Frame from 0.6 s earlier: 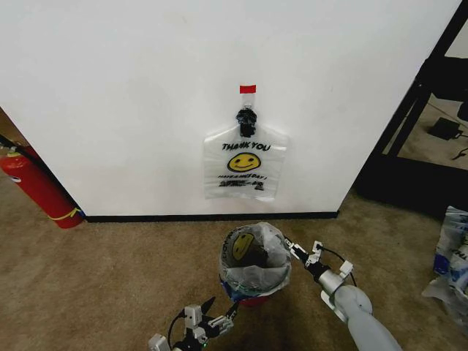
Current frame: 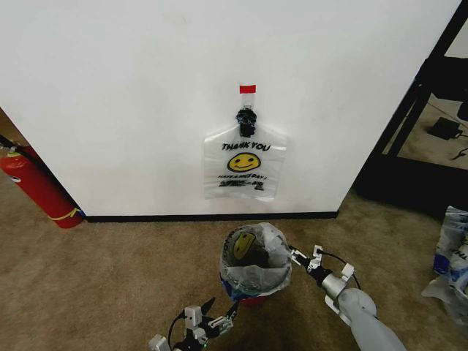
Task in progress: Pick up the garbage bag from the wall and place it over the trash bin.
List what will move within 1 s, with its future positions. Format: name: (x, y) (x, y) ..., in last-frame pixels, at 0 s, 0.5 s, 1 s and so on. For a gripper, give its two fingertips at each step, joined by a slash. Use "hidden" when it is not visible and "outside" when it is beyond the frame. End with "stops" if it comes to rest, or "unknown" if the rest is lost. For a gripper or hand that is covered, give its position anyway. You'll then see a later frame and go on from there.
robot's left gripper: (215, 300)/(237, 303) (215, 300)/(236, 303) (191, 260)/(215, 261)
robot's right gripper: (291, 246)/(282, 242) (294, 246)/(282, 241) (336, 232)/(312, 238)

